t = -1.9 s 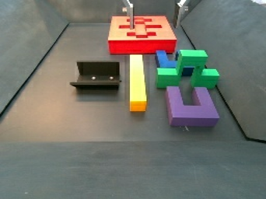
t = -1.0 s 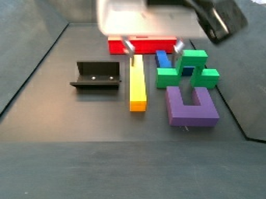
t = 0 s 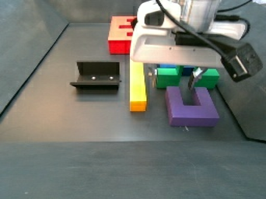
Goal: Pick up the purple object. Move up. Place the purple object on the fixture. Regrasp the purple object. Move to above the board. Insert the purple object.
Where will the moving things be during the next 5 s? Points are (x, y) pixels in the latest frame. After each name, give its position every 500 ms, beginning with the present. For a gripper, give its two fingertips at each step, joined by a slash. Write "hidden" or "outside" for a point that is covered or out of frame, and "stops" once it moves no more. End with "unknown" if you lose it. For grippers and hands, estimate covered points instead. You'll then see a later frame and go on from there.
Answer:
purple U-shaped block: (192, 106) (192, 107) (193, 107) (194, 107) (195, 107) (196, 107) (198, 101) (200, 90) (182, 74) (161, 68) (143, 62)
gripper: (154, 85)/(187, 87) (155, 90)/(188, 92) (156, 94)/(188, 96) (167, 94)/(181, 95) (166, 95)/(180, 95) (168, 96)/(182, 96) (169, 87)/(185, 88) (170, 80)/(187, 81) (150, 59)/(168, 60) (134, 50)/(151, 51) (117, 47)/(134, 50)

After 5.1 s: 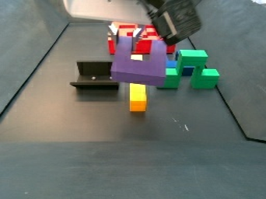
purple U-shaped block: (140, 61) (128, 57) (112, 54) (102, 52) (97, 53) (94, 58) (99, 63) (100, 65) (99, 65) (97, 66) (96, 65)
gripper: (115, 47)/(132, 49) (106, 45)/(121, 46) (91, 40)/(106, 42) (81, 36)/(96, 38) (75, 36)/(89, 38) (74, 42)/(88, 44) (78, 48)/(92, 50) (82, 52)/(95, 51) (76, 52)/(90, 52) (76, 52)/(90, 53) (71, 51)/(96, 53)

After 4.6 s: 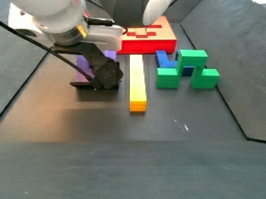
gripper: (76, 52)/(90, 53) (68, 51)/(98, 54) (61, 39)/(93, 42) (55, 30)/(88, 32) (49, 32)/(83, 34) (55, 34)/(88, 35) (59, 36)/(91, 38) (62, 41)/(94, 42) (64, 44)/(95, 44) (63, 49)/(93, 49) (67, 55)/(97, 56)

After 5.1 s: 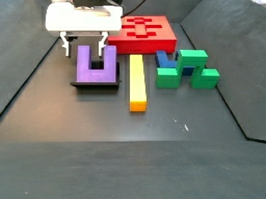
purple U-shaped block: (97, 64) (98, 64) (99, 64) (100, 62) (95, 45) (87, 2) hidden hidden hidden hidden hidden
gripper: (68, 56)/(98, 56) (76, 55)/(90, 55) (78, 54)/(92, 54) (81, 56)/(94, 56) (73, 33)/(88, 33) outside outside outside outside outside outside

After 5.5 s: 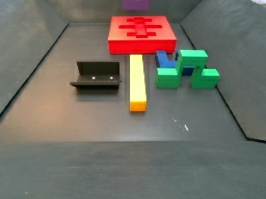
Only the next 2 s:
purple U-shaped block: (136, 0) (136, 3) (137, 6) (139, 8) (140, 10)
gripper: outside outside outside outside (125, 1)/(134, 1)

